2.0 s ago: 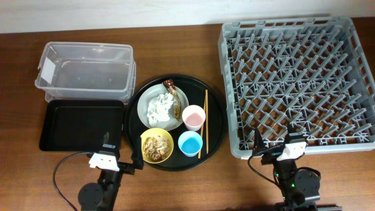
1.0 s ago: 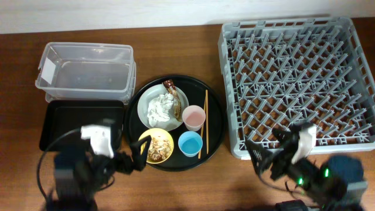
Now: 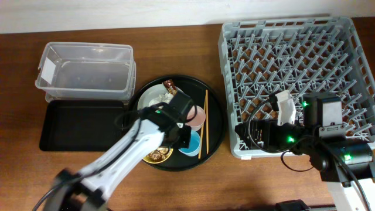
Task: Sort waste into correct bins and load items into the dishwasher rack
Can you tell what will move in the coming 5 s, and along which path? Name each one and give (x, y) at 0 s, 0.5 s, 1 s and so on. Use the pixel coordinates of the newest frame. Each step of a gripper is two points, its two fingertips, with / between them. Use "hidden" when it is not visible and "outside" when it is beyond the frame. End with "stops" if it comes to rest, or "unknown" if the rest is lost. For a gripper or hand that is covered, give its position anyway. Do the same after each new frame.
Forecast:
blue cup: (190, 144) (184, 131) (177, 128) (171, 128) (168, 128) (167, 126) (164, 127) (234, 123) (251, 133) (250, 135) (250, 135)
pink cup: (194, 118) (194, 118) (194, 118) (194, 118) (194, 118) (194, 118) (194, 118) (194, 118) (194, 118) (182, 108) (176, 117)
left gripper: (191, 134)/(185, 139) (171, 121)/(169, 131) (166, 119)/(165, 130) (165, 120)/(164, 130) (164, 121)/(164, 129) (164, 121)/(164, 129) (161, 121)/(161, 130) (162, 120)/(164, 127) (175, 107)/(175, 121) (169, 100)/(170, 107) (164, 109)/(163, 116)
right gripper: (237, 132)/(237, 125) (196, 138)/(204, 116) (185, 140)/(194, 115) (181, 140)/(188, 115) (198, 137)/(201, 115) (229, 131)/(225, 114) (198, 134)/(200, 113) (235, 130)/(241, 114) (258, 122)/(258, 106) (232, 123)/(228, 113) (184, 133)/(190, 107)

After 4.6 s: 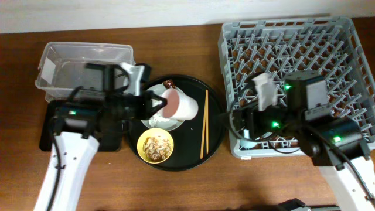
pink cup: (179, 105) (175, 120) (193, 112) (272, 126) hidden hidden (285, 132) stops
yellow bowl: (156, 146) (156, 146) (156, 146) (156, 146) (156, 146) (138, 135) (115, 121) (107, 115) (131, 129) (168, 150) (168, 150)
food scraps: (156, 148) (156, 148) (156, 148) (156, 148) (156, 148) (136, 139) (110, 129) (101, 125) stops
crumpled white napkin: (160, 109) (160, 109) (160, 109) (160, 109) (160, 109) (160, 109) (160, 109) (160, 109) (160, 109) (160, 109) (150, 94)
left gripper: (166, 100)/(168, 104) (163, 112)/(162, 118) (167, 111)/(168, 116) (163, 110)/(164, 115) (152, 117)/(154, 124) (134, 114)/(136, 120) (115, 108)/(116, 112) (108, 107)/(109, 110) (133, 117)/(134, 122) (170, 132)/(171, 139) (151, 91)/(155, 93)
right gripper: (226, 124)/(221, 115) (173, 135)/(182, 105) (194, 124)/(204, 100) (267, 125)/(283, 128) (255, 132)/(257, 124) (243, 133)/(241, 120) (236, 132)/(235, 119) stops

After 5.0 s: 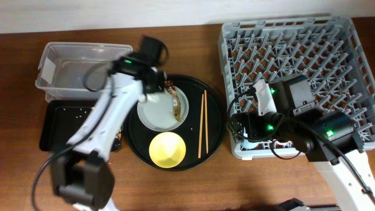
crumpled white napkin: (150, 94) hidden (114, 83) stops
brown and gold wrapper: (174, 99) (169, 94) (142, 74) (110, 64) stops
left gripper: (151, 91)/(155, 93) (142, 78)/(153, 77) (142, 79)/(149, 86) (102, 93)/(110, 119) (82, 141)/(102, 162) (104, 135)/(135, 143) (108, 134)/(142, 139) stops
right gripper: (233, 131)/(232, 118) (233, 132)/(232, 119) (234, 133)/(233, 119) (235, 134)/(234, 121) (235, 134)/(234, 121) (235, 134)/(234, 121) (247, 135)/(273, 120) (246, 136)/(277, 122) stops

